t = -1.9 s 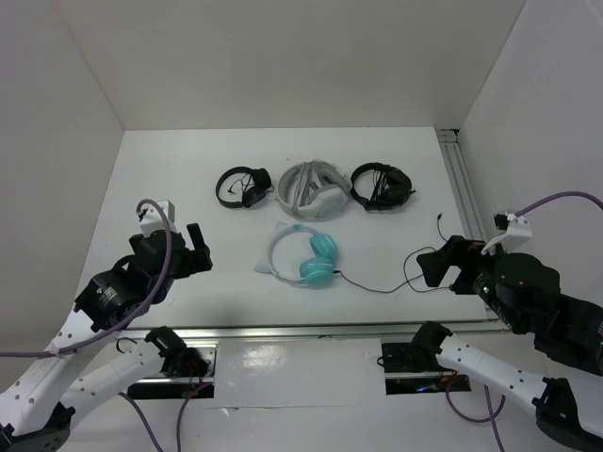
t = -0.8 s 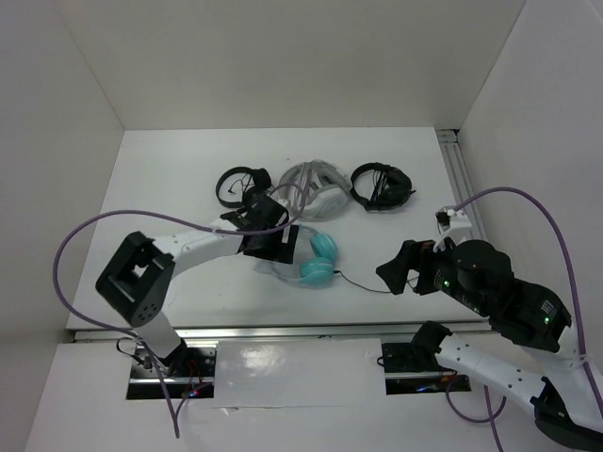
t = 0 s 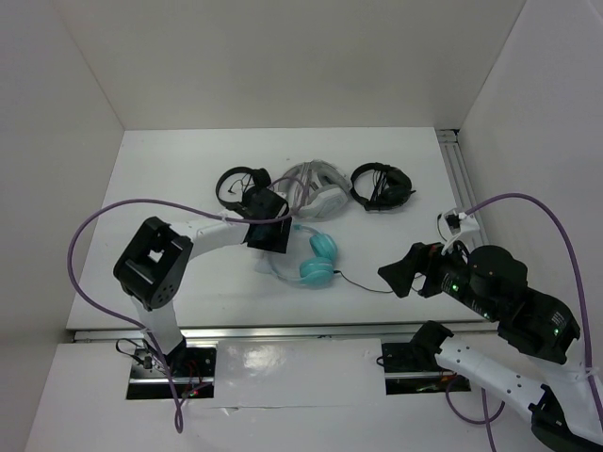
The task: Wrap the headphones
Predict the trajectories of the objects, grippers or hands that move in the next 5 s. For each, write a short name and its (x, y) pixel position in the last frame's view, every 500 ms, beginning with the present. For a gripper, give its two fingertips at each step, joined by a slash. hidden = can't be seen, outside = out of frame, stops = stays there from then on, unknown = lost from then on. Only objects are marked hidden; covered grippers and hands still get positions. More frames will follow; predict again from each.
teal cat-ear headphones with black cable: (300, 255) (301, 265) (288, 266) (243, 243) (224, 243) (218, 238) (224, 250) (267, 295) (282, 312) (270, 332) (262, 338)
robot's left gripper: (263, 246)/(284, 250) (269, 245)/(273, 246) (254, 264)/(258, 264) (195, 238)/(200, 238) (170, 235)/(176, 235) (170, 233)/(175, 233) (166, 240)/(171, 241) (230, 259)/(234, 261) (253, 275)/(256, 279) (252, 289)/(255, 293) (240, 293)/(243, 298)
robot's right gripper: (379, 268)/(408, 262) (376, 267)/(404, 261) (360, 269)/(387, 261) (311, 270)/(329, 251) (289, 271)/(304, 249) (286, 278)/(286, 278) (299, 270)/(299, 270) (310, 262)/(310, 262) (316, 267)/(316, 267) (299, 275)/(302, 272) (271, 271)/(285, 252)

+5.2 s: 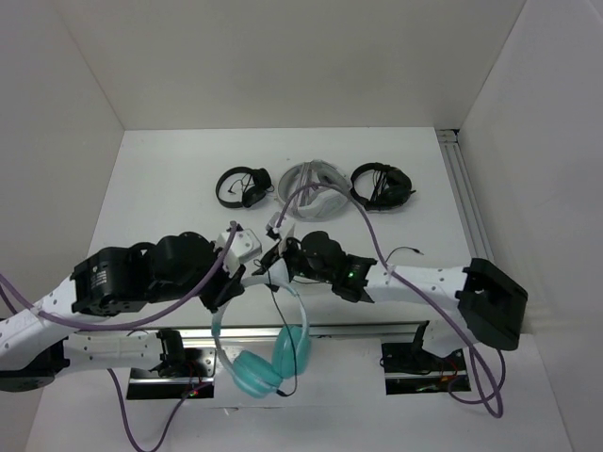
teal cat-ear headphones with black cable: (261, 335) (264, 316) (257, 322) (254, 340) (254, 337) (262, 315) (251, 270) (211, 222) (214, 211) (236, 233) (259, 262)
robot's left gripper: (241, 285)/(244, 289) (235, 273)/(239, 276) (227, 284)/(231, 288) (225, 297)/(228, 300) (222, 294)/(226, 298) (242, 282)/(245, 285) (206, 252)/(210, 253) (158, 227)/(162, 225) (166, 222)/(171, 220) (184, 222)/(190, 220) (208, 260)/(212, 261)
robot's right gripper: (252, 274)/(265, 256) (254, 280)/(258, 273) (284, 247)/(284, 247) (308, 231)/(308, 231) (312, 231)/(312, 231) (301, 243)/(301, 243) (290, 264)/(290, 264) (266, 299)/(266, 299) (246, 330)/(246, 330) (240, 344)/(240, 344) (289, 292)/(289, 292)

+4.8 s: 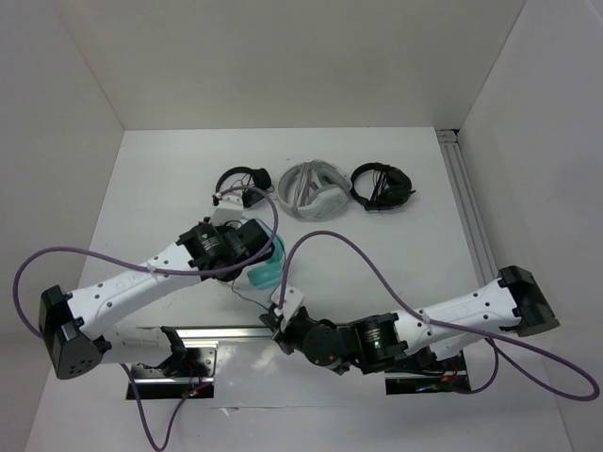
teal cat-ear headphones with black cable: (249, 254) (275, 275) (276, 298) (267, 298) (259, 286) (248, 273) (244, 223) (245, 227) (254, 236) (260, 264) (267, 299)
robot's left gripper: (203, 245)/(208, 246) (242, 272)/(246, 274) (248, 268)/(251, 271) (236, 266)/(240, 269) (219, 255)/(224, 257) (210, 255)/(214, 256) (187, 223)/(193, 222) (199, 228)/(204, 227) (212, 236)/(217, 235) (219, 256)/(223, 257) (240, 279)/(244, 281)
robot's right gripper: (260, 316)/(260, 316) (318, 248)/(318, 248) (337, 209)/(337, 208) (275, 255)/(275, 255) (260, 266)/(262, 264) (261, 258)/(261, 258) (262, 303)/(262, 303) (261, 338)/(261, 338) (248, 352)/(248, 352) (264, 315)/(264, 315) (292, 293)/(292, 293)

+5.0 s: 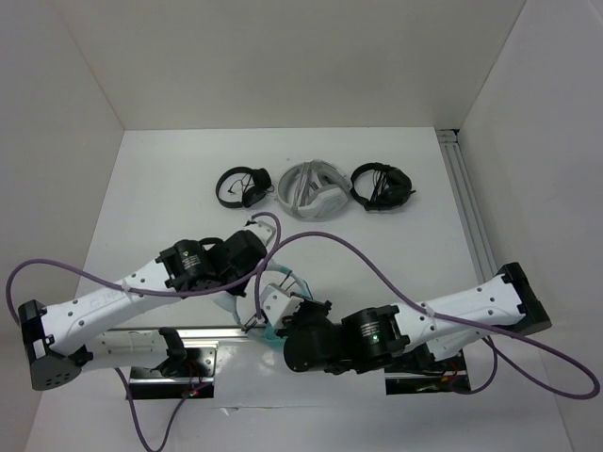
teal cat-ear headphones with black cable: (268, 300) (270, 312) (268, 317) (266, 321) (266, 321) (295, 308) (358, 268) (395, 260) stops
robot's left gripper: (240, 279)/(244, 281) (242, 286)/(246, 289) (243, 291)/(247, 294) (239, 292)/(242, 295) (236, 291)/(240, 294) (265, 281)/(269, 284) (320, 252)/(324, 253) (356, 256)/(360, 256) (328, 256)/(360, 256) (221, 248)/(260, 249) (107, 240)/(145, 234)
robot's right gripper: (292, 293)/(292, 293) (304, 282)/(304, 282) (298, 284)/(298, 283) (302, 284)/(309, 276) (308, 290)/(327, 268) (320, 245)/(361, 232) (349, 213)/(393, 208) (358, 215)/(397, 208) (340, 234)/(378, 222) (322, 250)/(361, 240) (415, 226)/(452, 223)

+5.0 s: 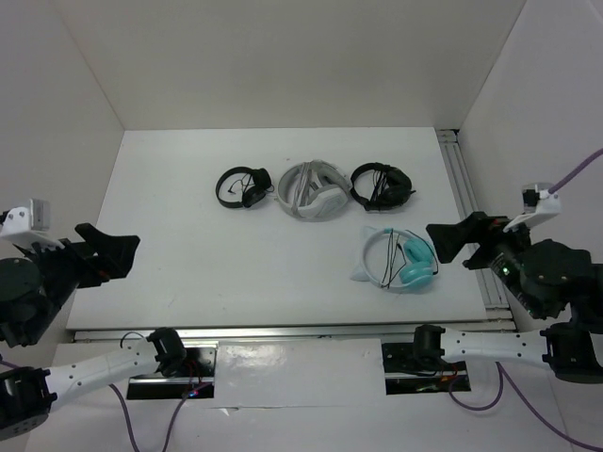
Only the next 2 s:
robot's left gripper: (100, 240)/(139, 235) (111, 244)/(152, 243) stops

